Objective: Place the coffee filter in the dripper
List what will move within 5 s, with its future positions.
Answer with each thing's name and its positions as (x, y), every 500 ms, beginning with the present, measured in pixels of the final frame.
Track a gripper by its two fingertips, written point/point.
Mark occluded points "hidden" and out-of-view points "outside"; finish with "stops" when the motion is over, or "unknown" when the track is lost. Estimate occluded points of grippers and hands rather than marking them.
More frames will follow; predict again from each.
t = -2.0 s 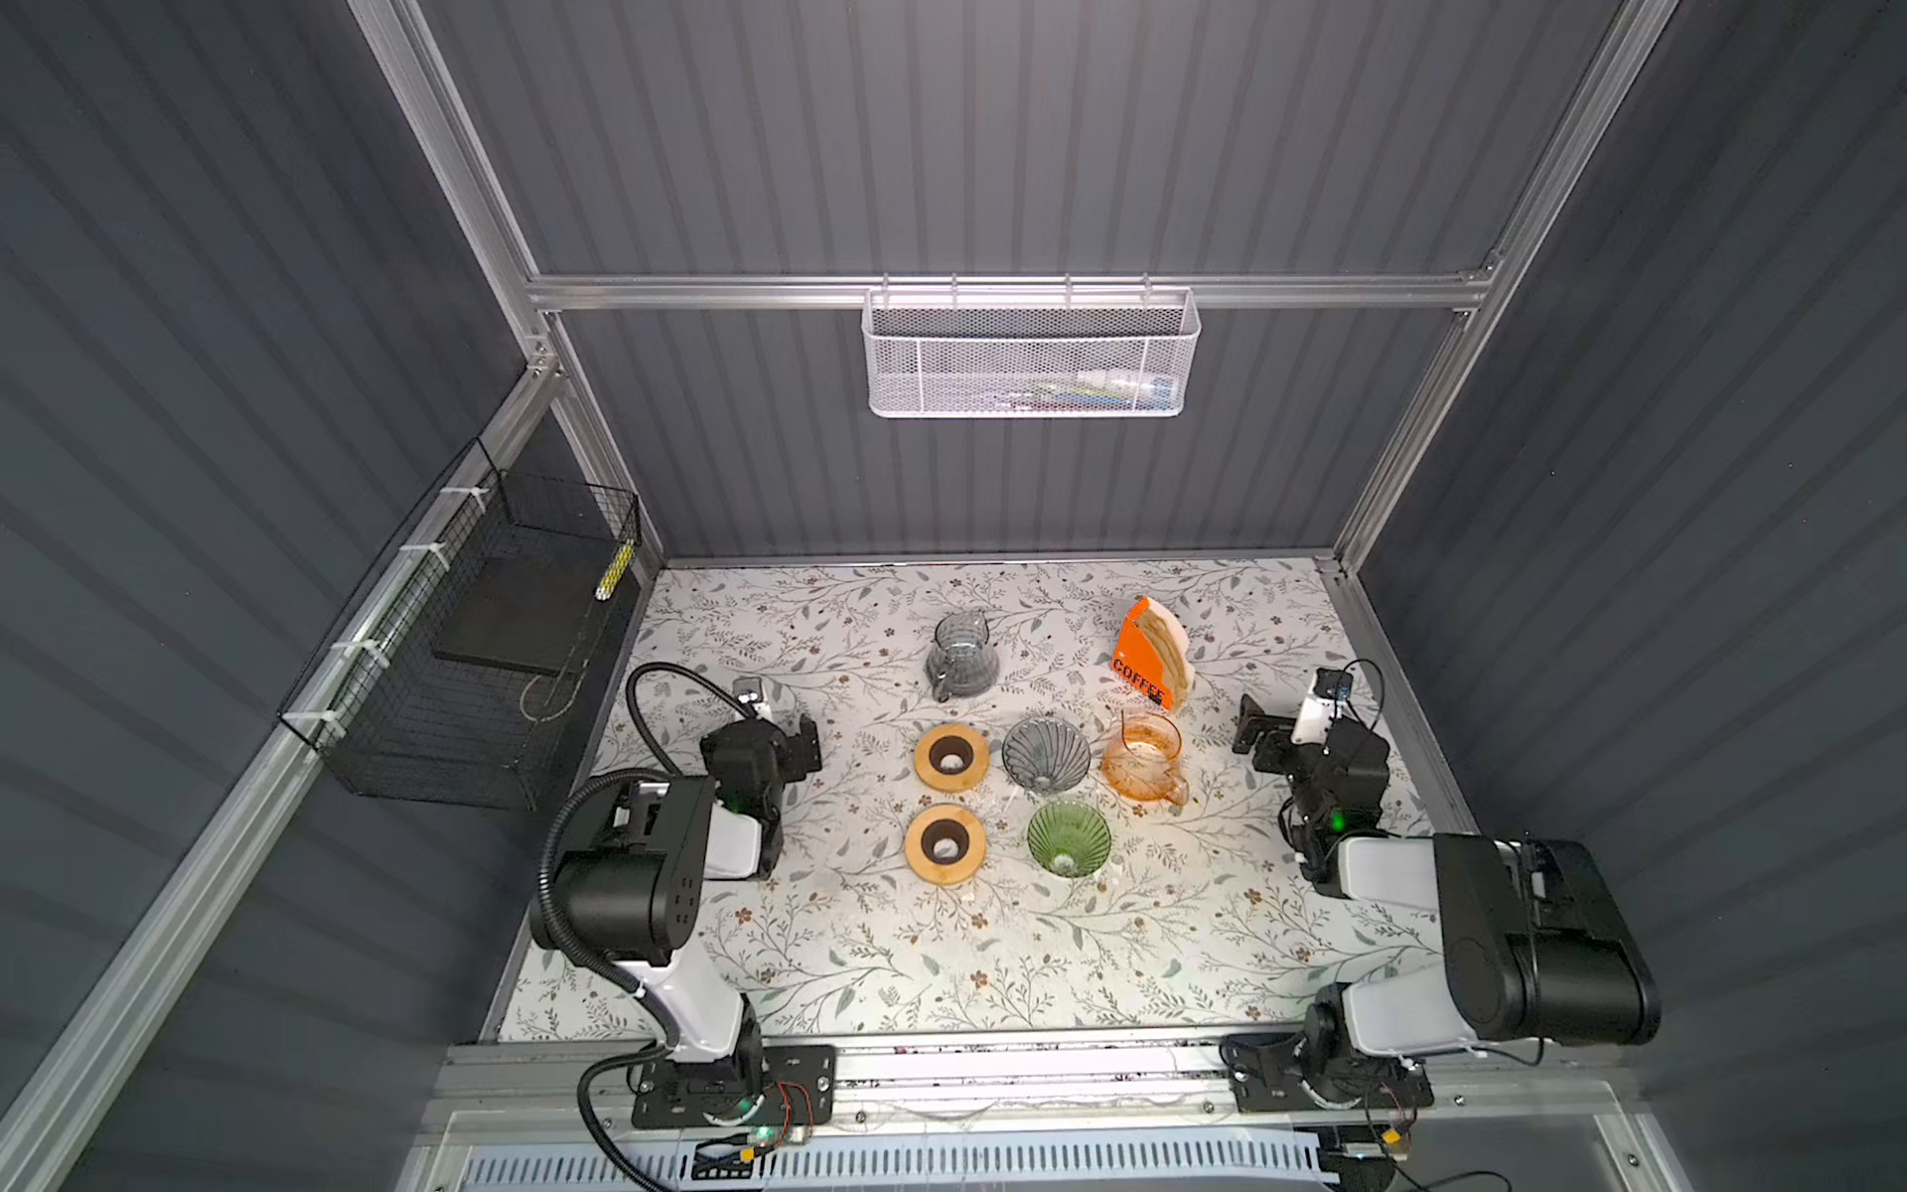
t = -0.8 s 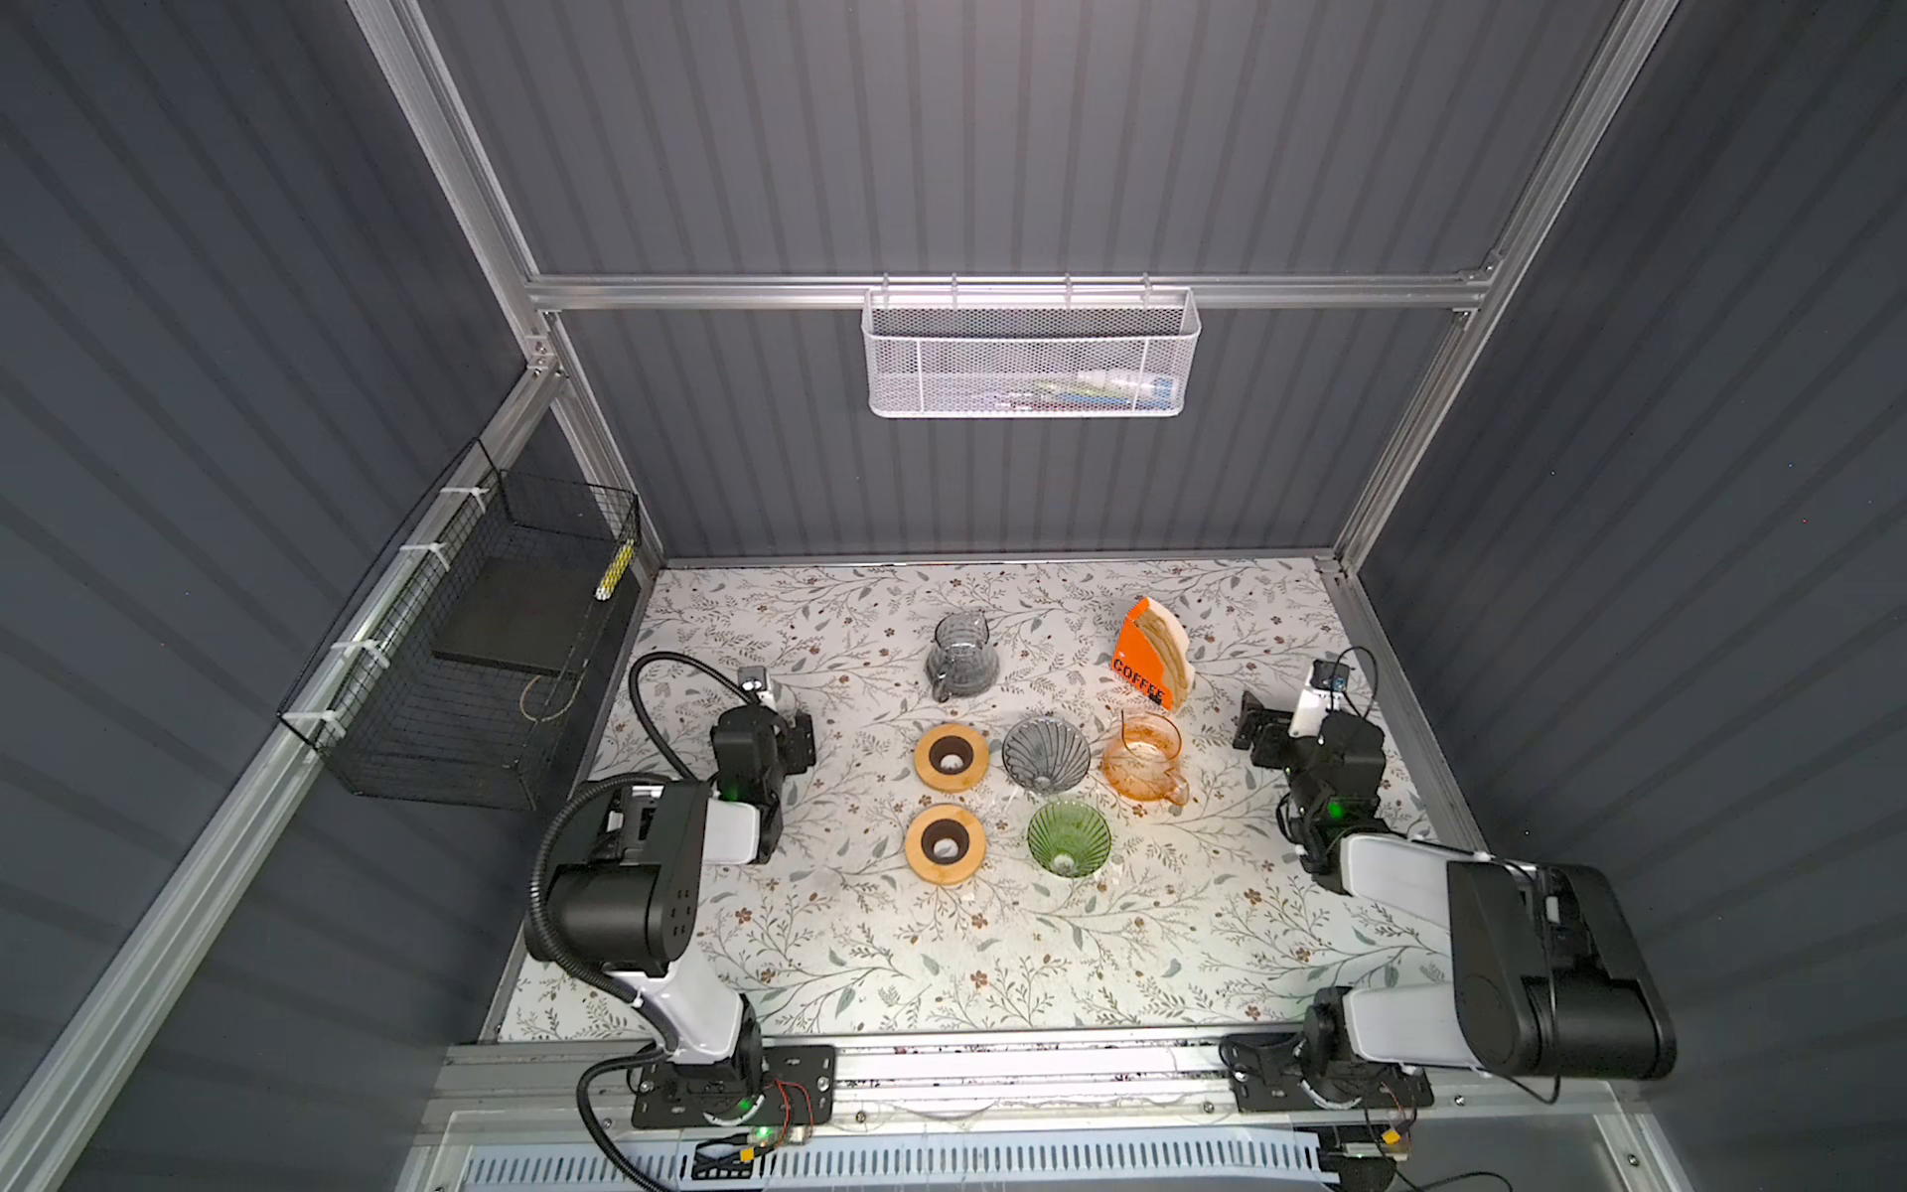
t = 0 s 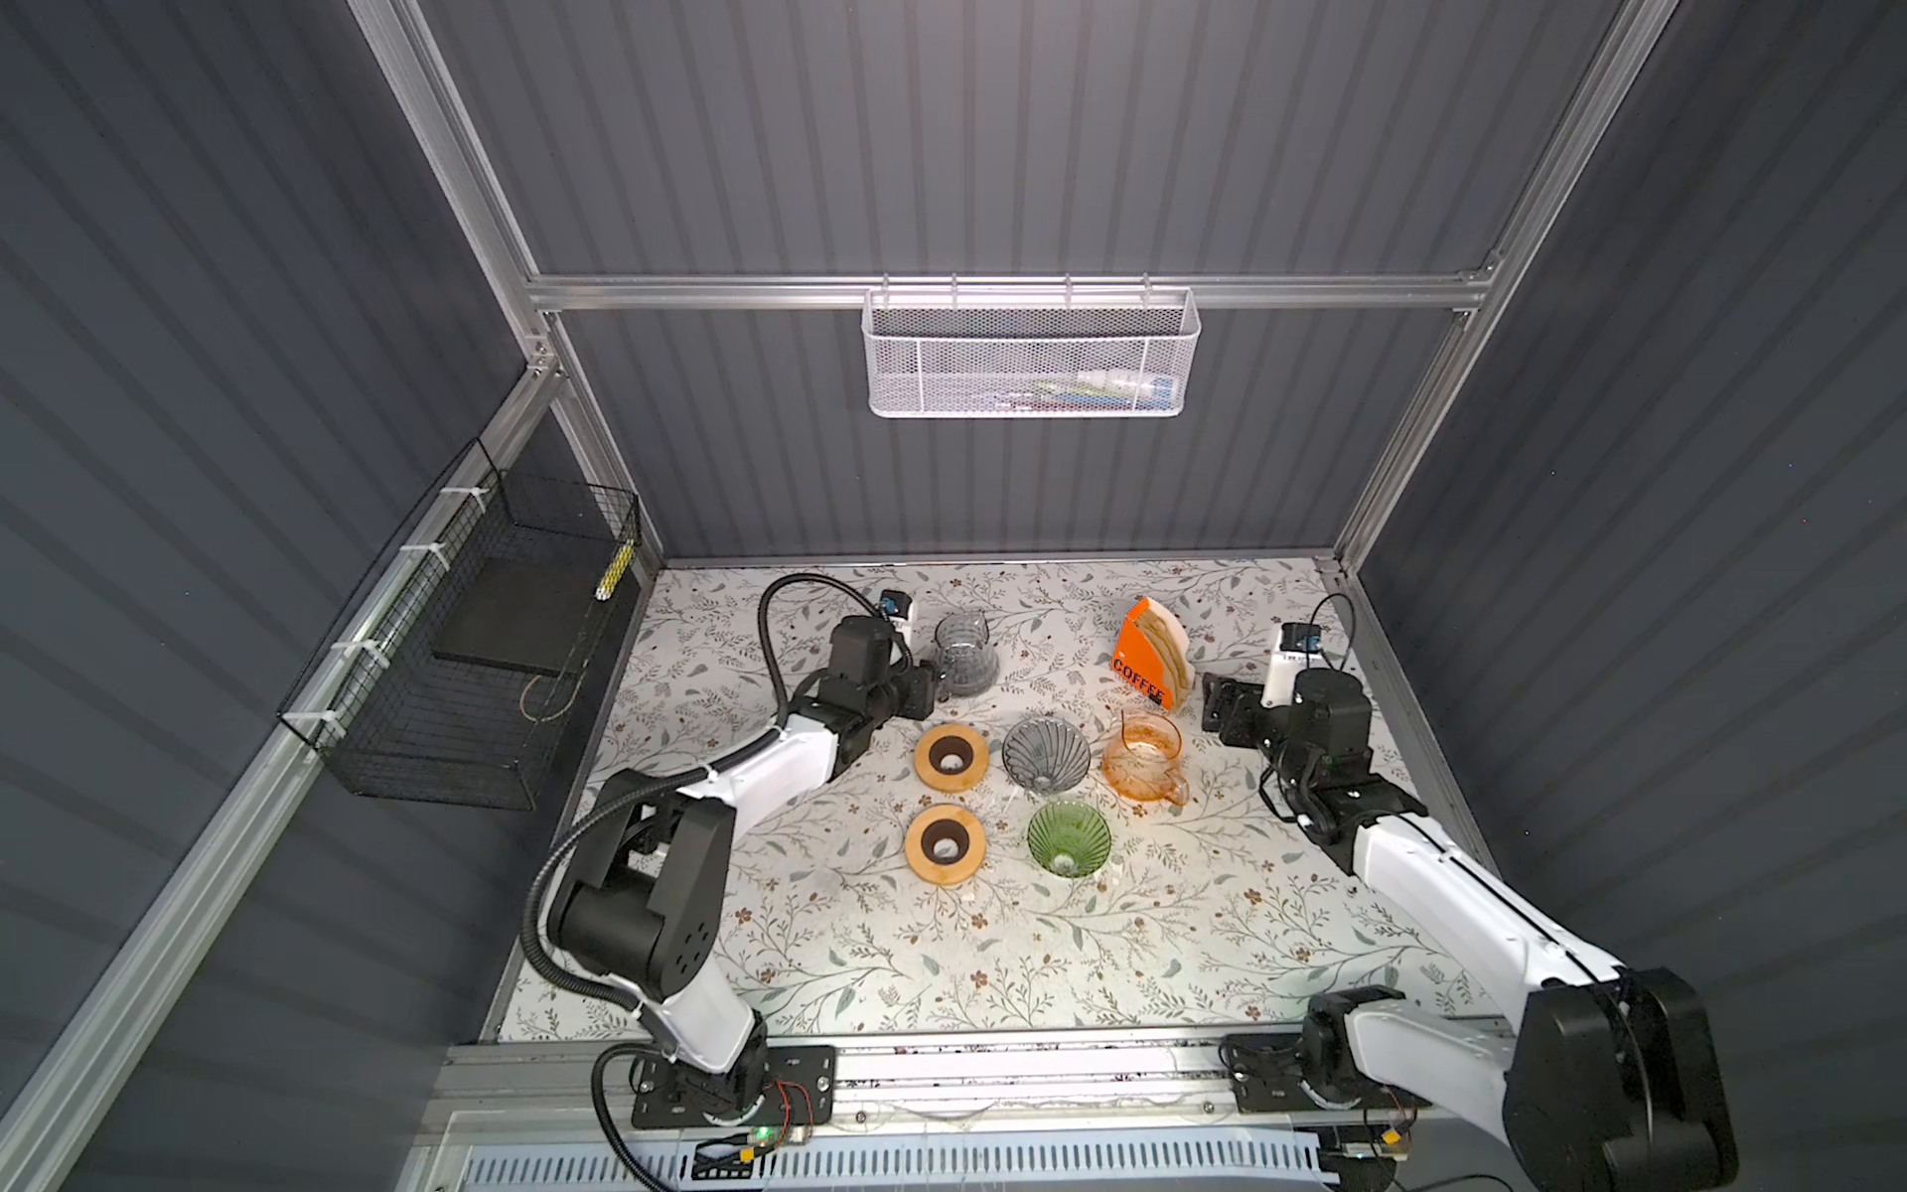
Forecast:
gray glass pitcher: (962, 656) (962, 656) (965, 650) (965, 650) (965, 650) (965, 647) (967, 650) (968, 653) (953, 705) (939, 758) (942, 801)
robot's left gripper: (899, 664)/(935, 670) (936, 691)/(962, 696) (932, 689)/(955, 693) (932, 672)/(958, 678) (937, 673)/(953, 677) (942, 673)/(950, 675) (939, 670)/(947, 673) (932, 681)/(941, 684) (903, 721)/(913, 724) (886, 793)/(896, 796) (894, 833)/(904, 837)
robot's right gripper: (1209, 674)/(1269, 679) (1195, 670)/(1250, 675) (1189, 671)/(1240, 675) (1189, 669)/(1239, 672) (1188, 666)/(1237, 669) (1189, 665)/(1238, 667) (1187, 663)/(1235, 664) (1186, 659)/(1233, 658) (1163, 670)/(1208, 665) (1155, 682)/(1201, 674) (1147, 670)/(1193, 662)

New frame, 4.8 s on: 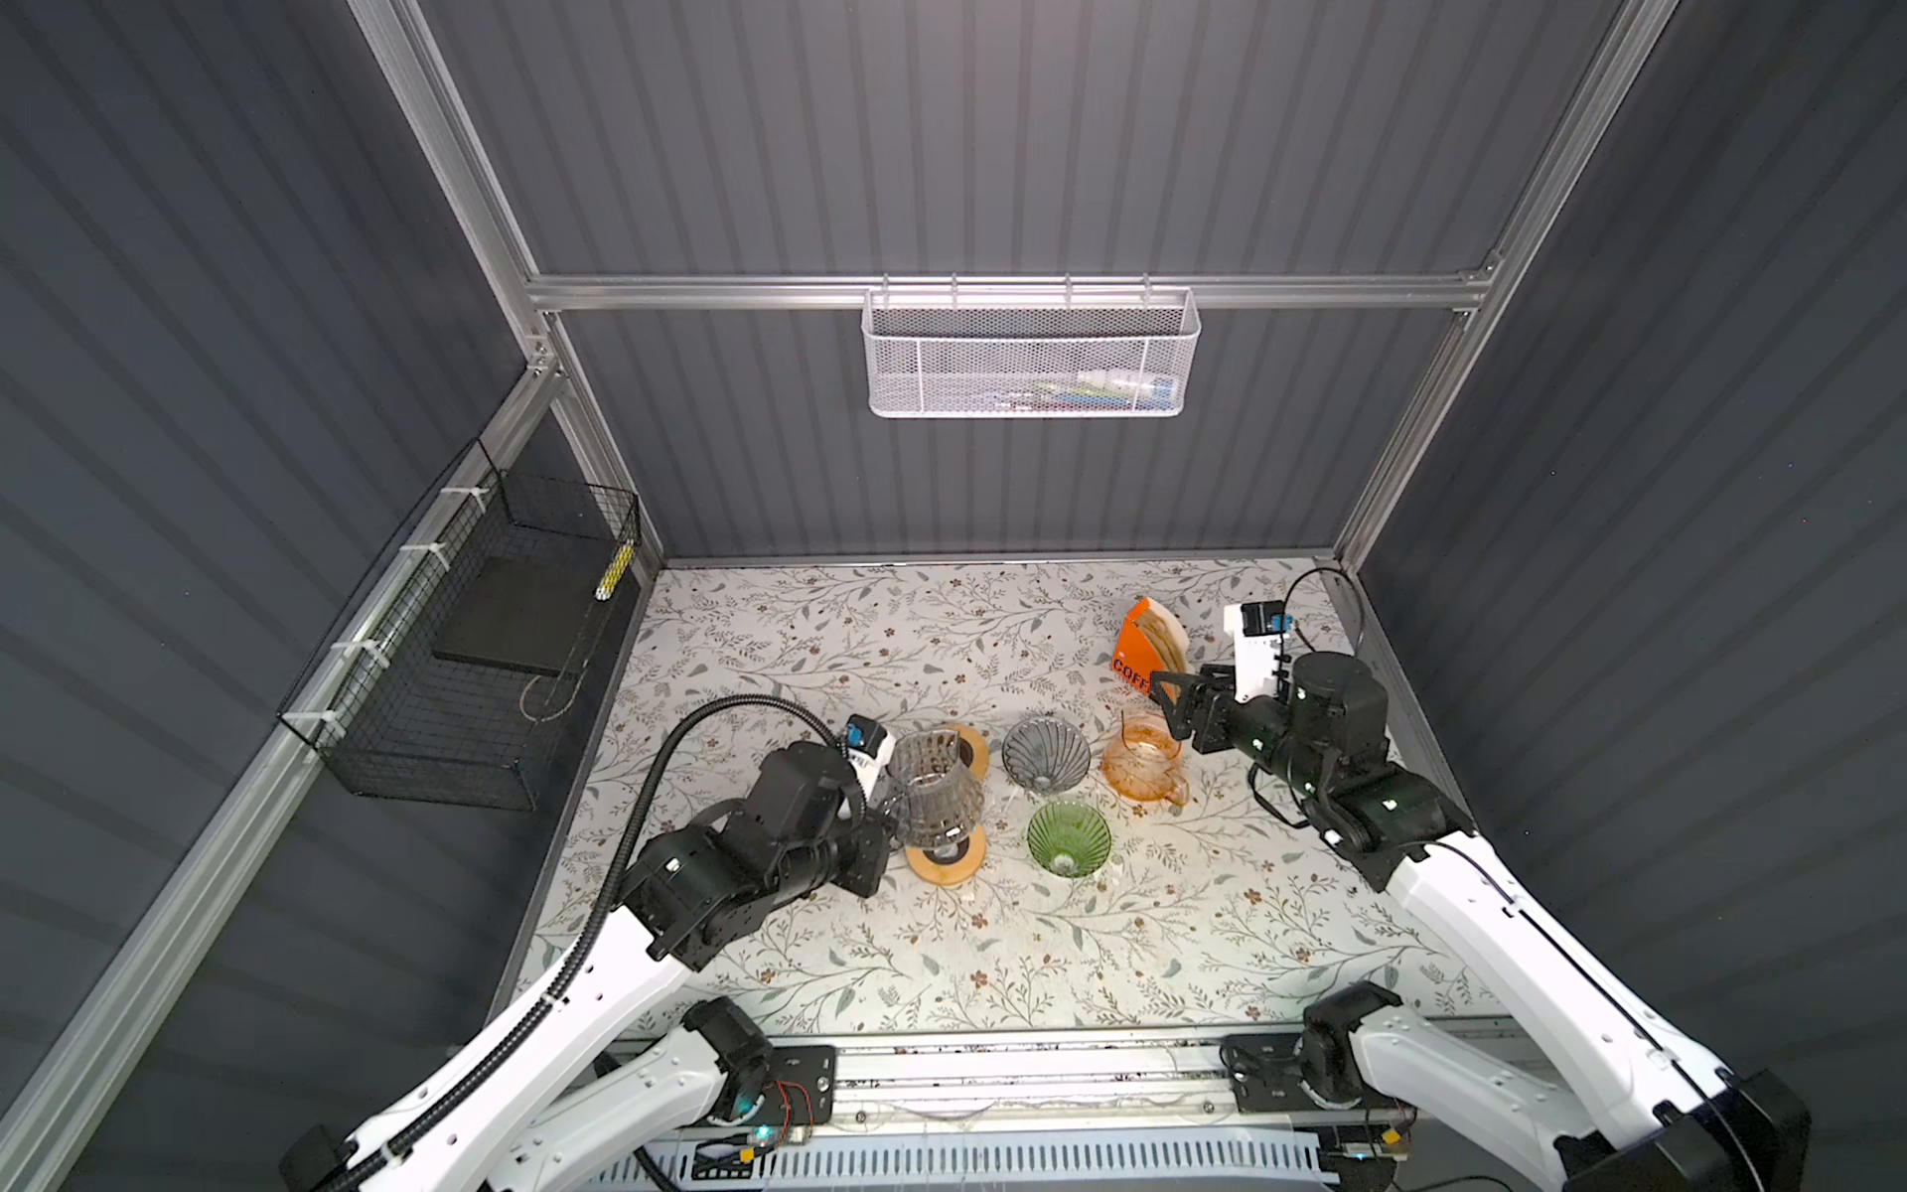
gray glass pitcher: (930, 790) (961, 819) (1025, 855) (1117, 887) (1175, 915) (1189, 929) stops
robot's left gripper: (884, 822)/(893, 827) (912, 848)/(921, 853) (971, 874)/(979, 881) (1069, 892)/(1076, 901) (1123, 922)/(1130, 932) (1139, 934)/(1146, 944) (1136, 938)/(1142, 948) (1135, 937)/(1142, 947) (1131, 928)/(1145, 948) (1128, 917)/(1142, 938) (1124, 903)/(1145, 930)
robot's right gripper: (1153, 675)/(1199, 667) (1145, 664)/(1191, 656) (1147, 664)/(1193, 658) (1201, 655)/(1248, 658) (1217, 663)/(1262, 668) stops

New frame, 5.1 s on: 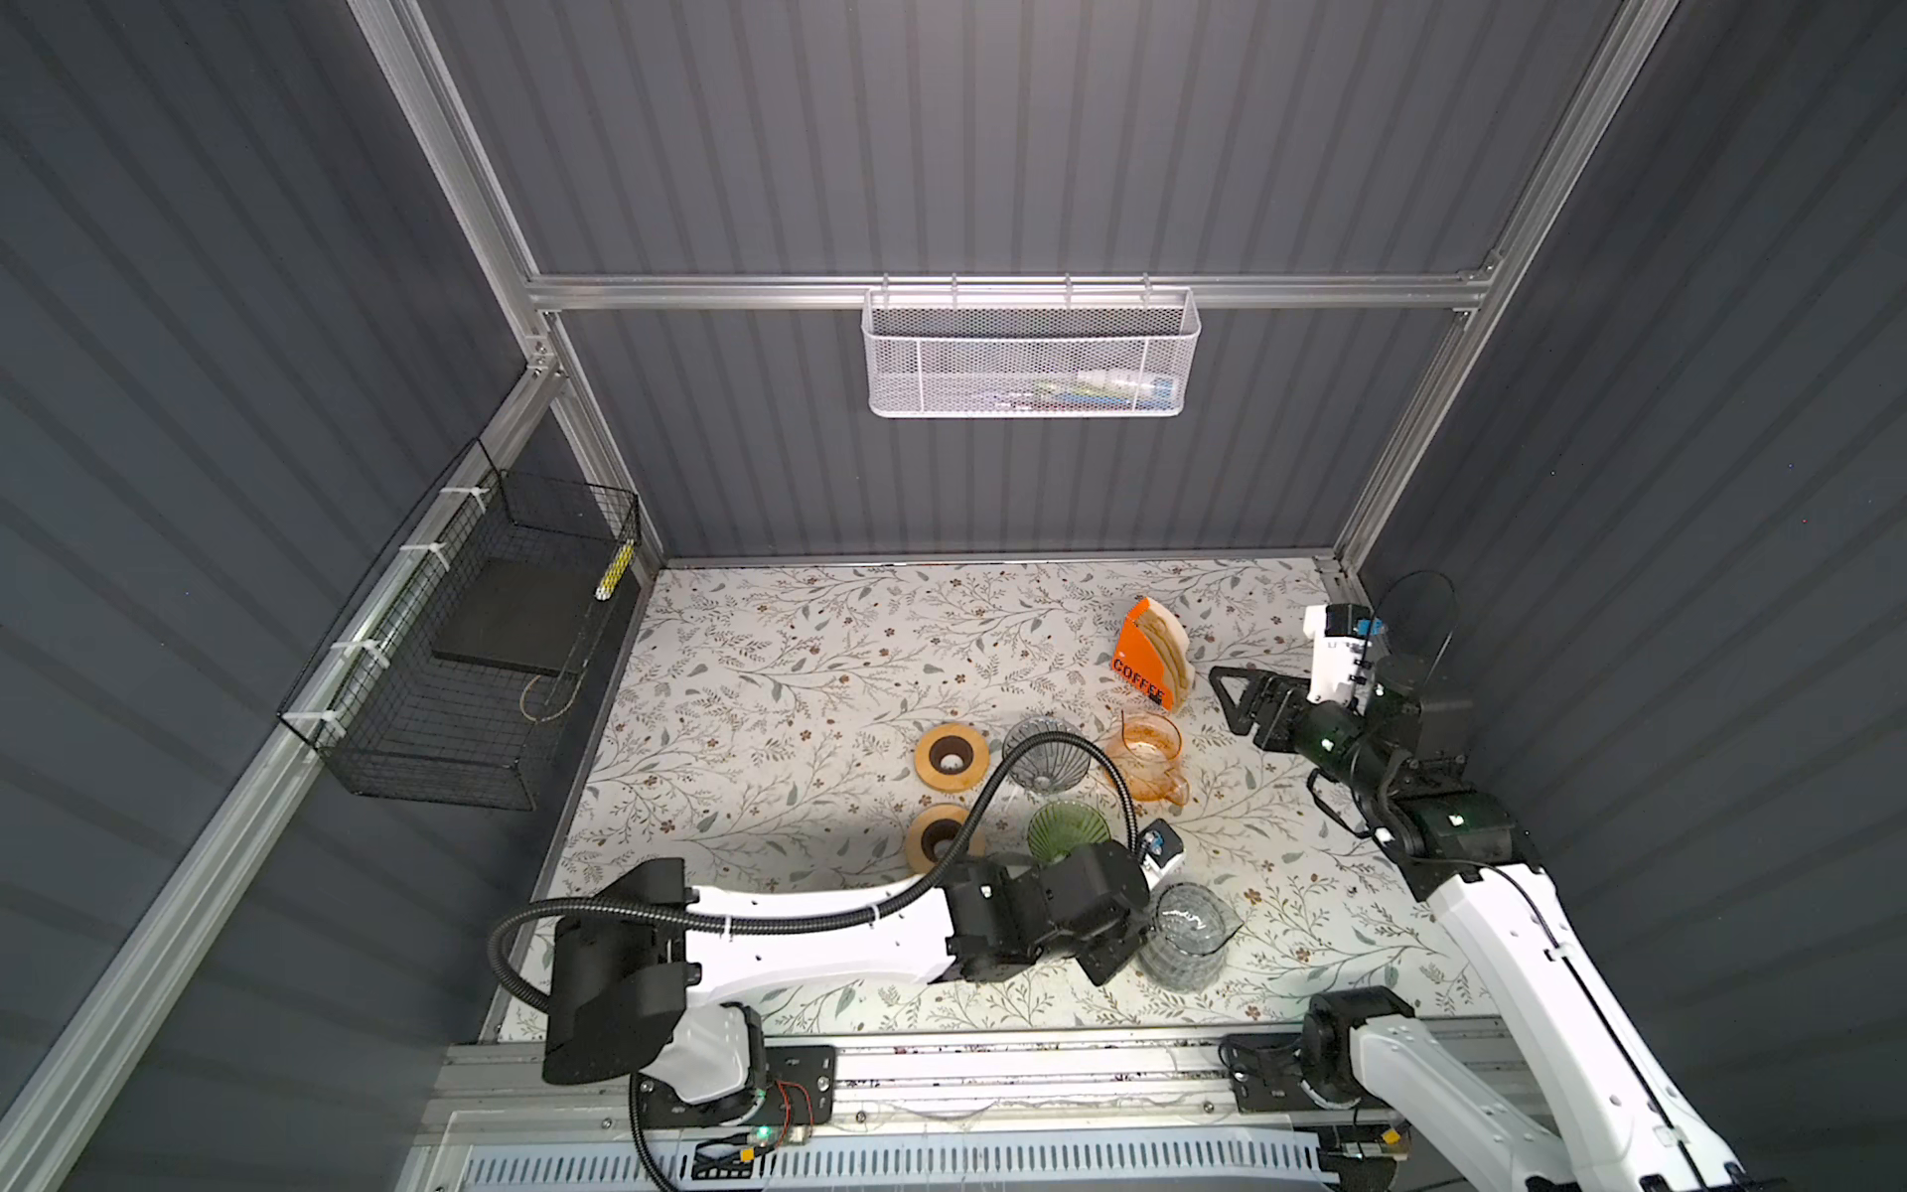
robot's left gripper: (1125, 897)/(1146, 924) (1061, 839)/(1084, 855) (933, 811)/(969, 813) (902, 837)/(954, 828) (905, 847)/(948, 838) (898, 860)/(939, 851) (901, 863)/(939, 855) (905, 859)/(946, 850) (910, 857)/(937, 852) (912, 855)/(933, 852) (926, 818)/(948, 816)
robot's right gripper: (1213, 672)/(1258, 677) (1211, 677)/(1257, 682) (1202, 668)/(1246, 674) (1198, 671)/(1245, 676) (1193, 665)/(1239, 670) (1188, 666)/(1233, 671) (1188, 667)/(1232, 672) (1185, 686)/(1228, 692) (1178, 719)/(1221, 722) (1178, 759)/(1223, 760) (1187, 779)/(1234, 779)

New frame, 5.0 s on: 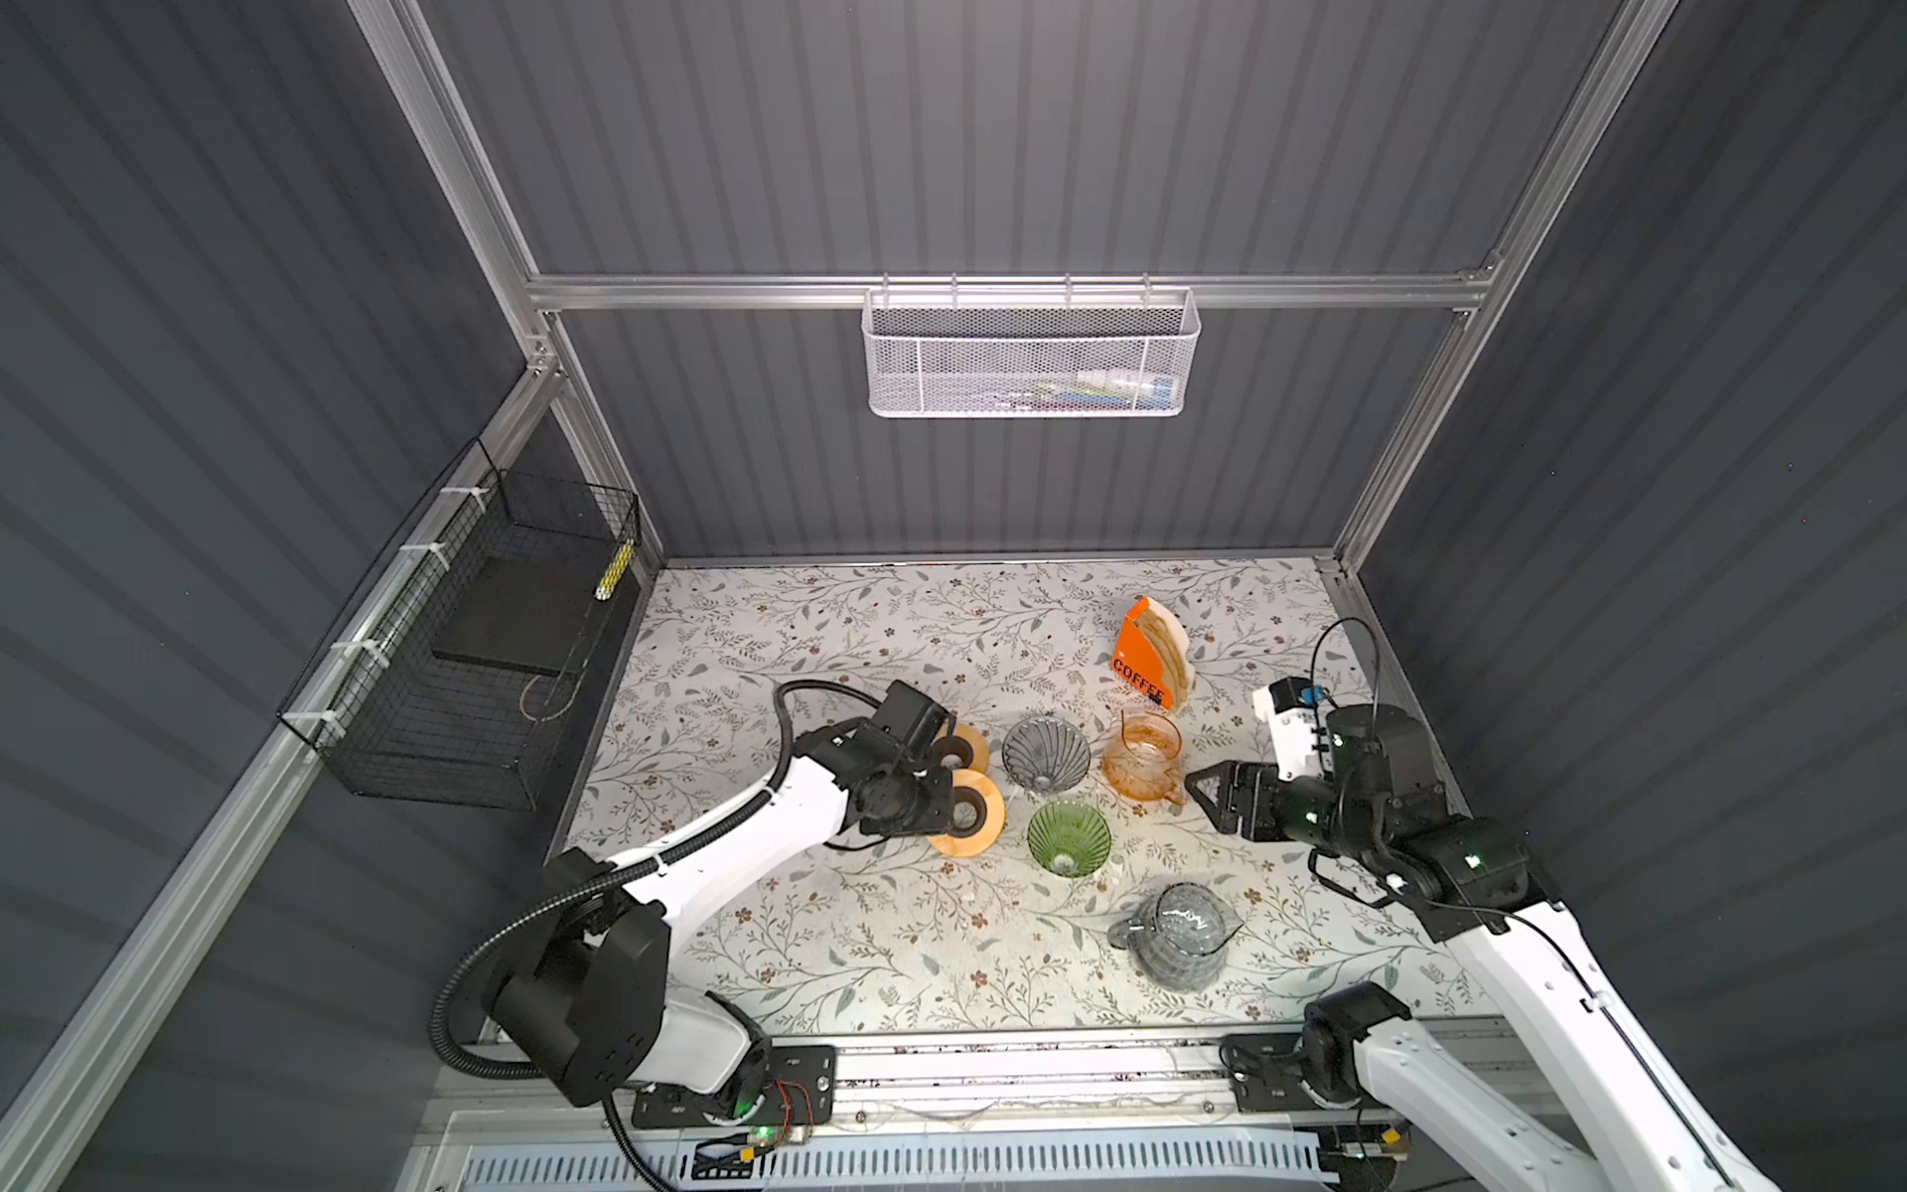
wooden ring holder: (962, 814) (1049, 836) (1136, 858) (1185, 885) (1197, 906) (1196, 914) (1197, 913) (1195, 914) (1192, 915) (1187, 908) (1184, 899)
robot's left gripper: (926, 818)/(948, 816) (997, 792)/(1019, 796) (1105, 835)/(1126, 845) (1153, 872)/(1174, 885) (1163, 882)/(1185, 895) (1158, 889)/(1179, 903) (1158, 888)/(1179, 902) (1158, 887)/(1180, 903) (1158, 886)/(1184, 904) (1149, 877)/(1173, 895) (1140, 861)/(1169, 882)
robot's right gripper: (1187, 779)/(1234, 779) (1191, 756)/(1241, 757) (1241, 734)/(1293, 746) stops

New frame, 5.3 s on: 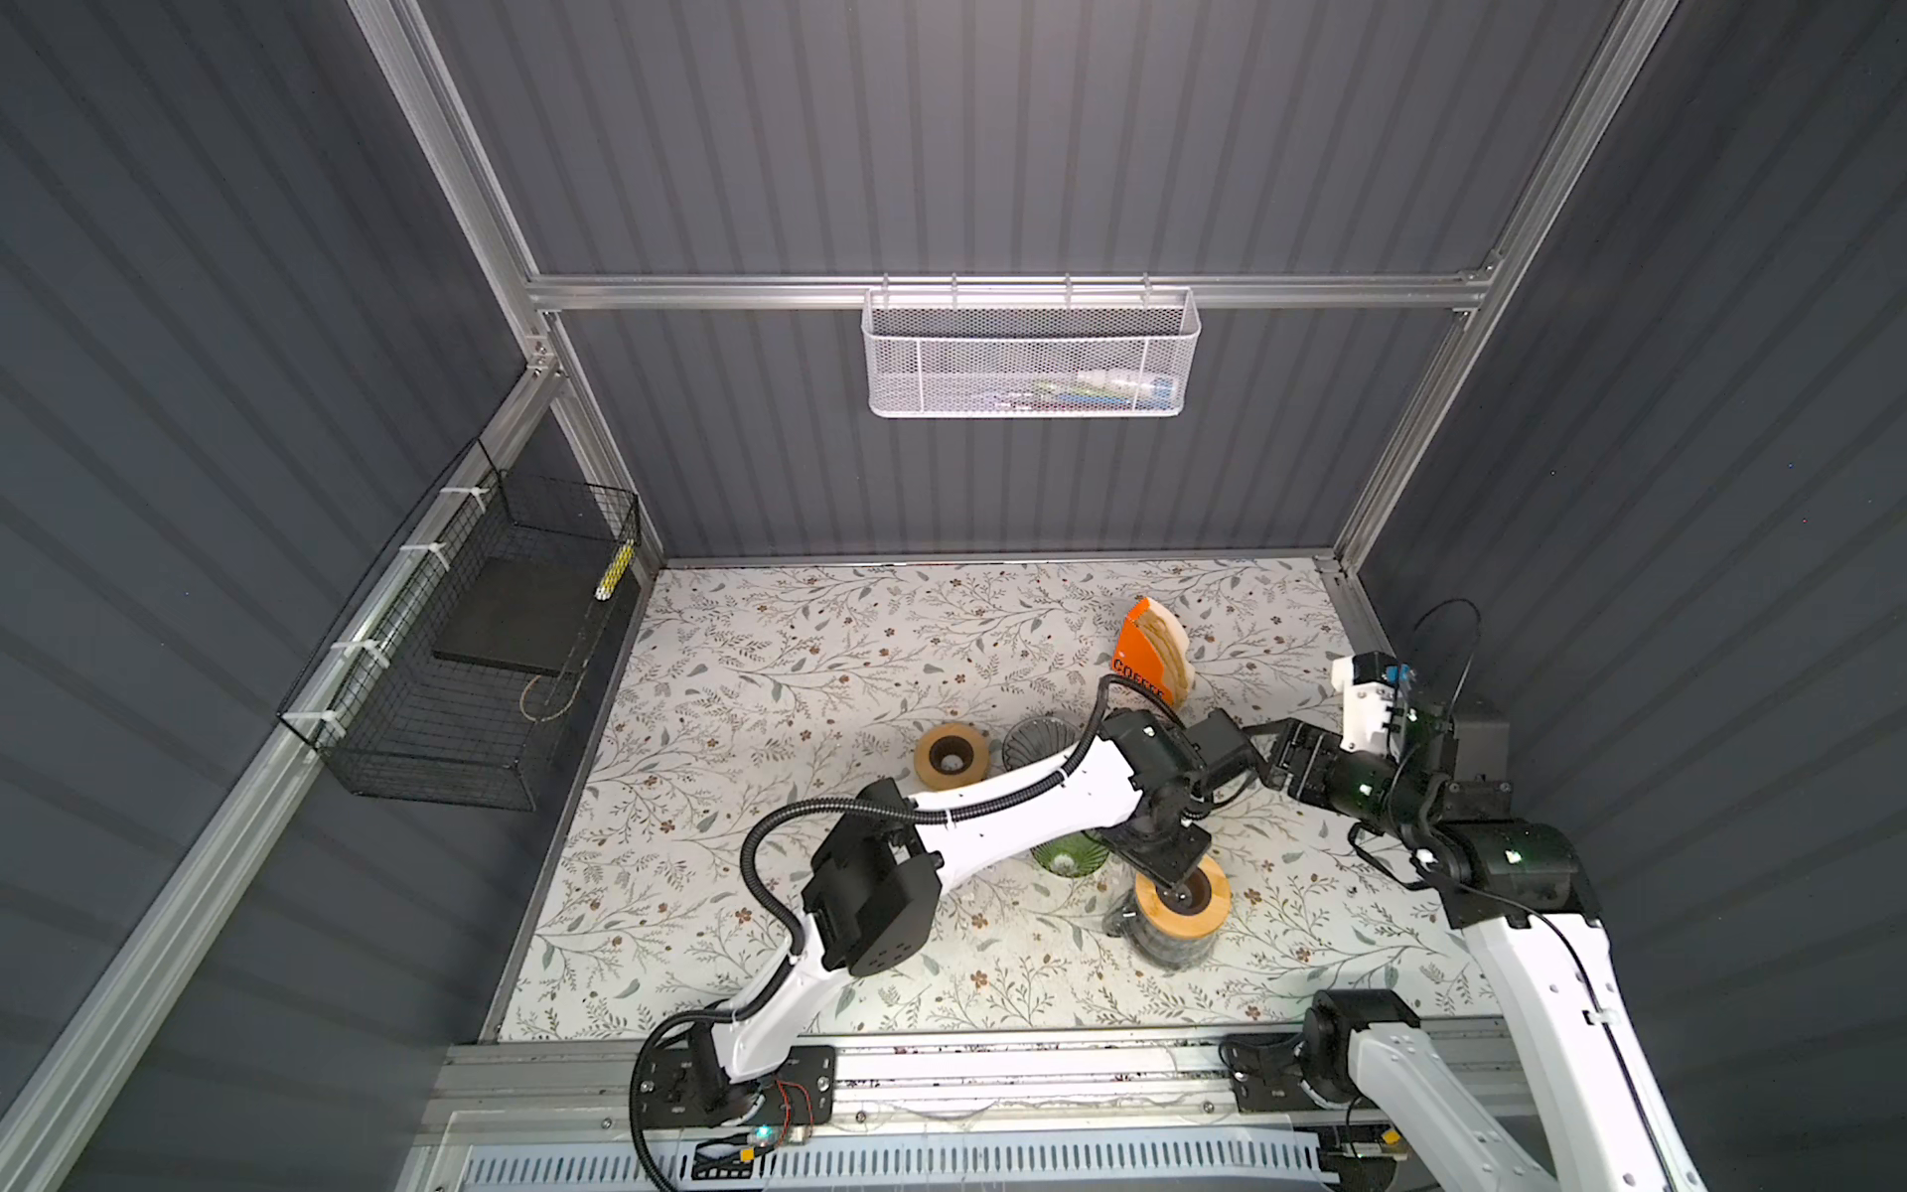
robot's left gripper: (1139, 856)/(1172, 880) (1147, 838)/(1180, 861) (1016, 717)/(1048, 718) (986, 722)/(1023, 718) (985, 731)/(1018, 728) (967, 755)/(999, 752) (951, 726)/(981, 720) stops
robot's right gripper: (1241, 733)/(1288, 746) (1238, 730)/(1285, 744) (1243, 737)/(1291, 751) (1199, 774)/(1247, 778) (1155, 800)/(1202, 802) (1081, 759)/(1126, 759) (1059, 750)/(1094, 752) (1062, 751)/(1091, 754) (1062, 752)/(1090, 755) (1061, 754)/(1083, 757) (1064, 748)/(1075, 749)

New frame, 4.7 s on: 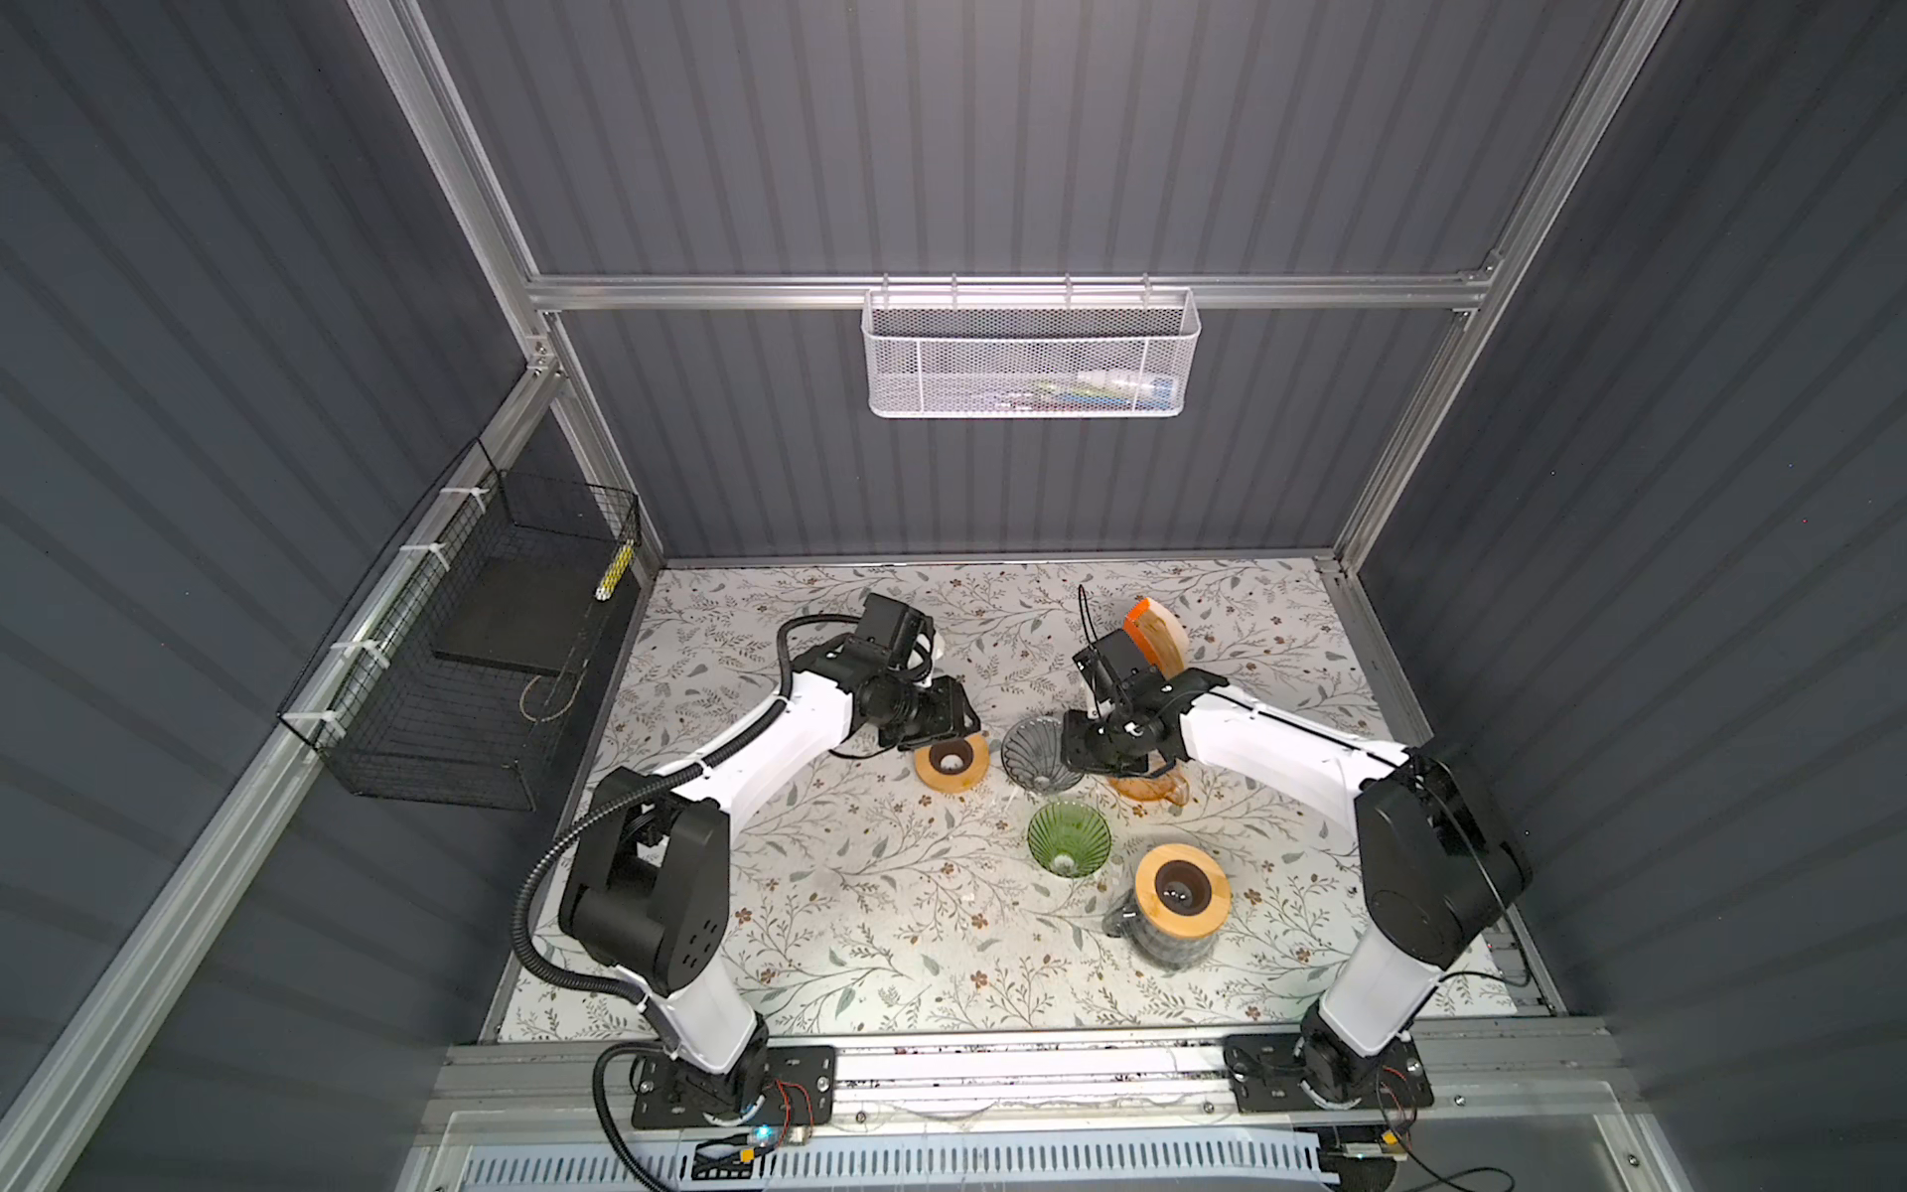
gray ribbed glass dripper: (1043, 754) (1031, 751) (1028, 745) (1043, 713) (1122, 709) (1182, 747) (1218, 795) (1213, 830) (1199, 857) (1188, 863) (1186, 869)
robot's left gripper: (947, 732)/(977, 725) (945, 732)/(975, 726) (946, 730)/(974, 724) (944, 694)/(972, 688) (964, 655)/(989, 649) (997, 657)/(1022, 653) (1033, 690)/(1058, 690) (1069, 715)/(1093, 717) (1079, 758)/(1103, 760) (1088, 779)/(1108, 780) (1107, 802)/(1126, 805)
robot's right gripper: (1062, 752)/(1081, 754) (1065, 744)/(1068, 744) (1062, 738)/(1064, 739) (1072, 703)/(1075, 703) (1155, 699)/(1158, 699) (1221, 744)/(1224, 745) (1259, 790)/(1262, 790) (1257, 836)/(1260, 836) (1231, 850)/(1234, 850) (1221, 854)/(1224, 855) (1221, 863)/(1223, 863)

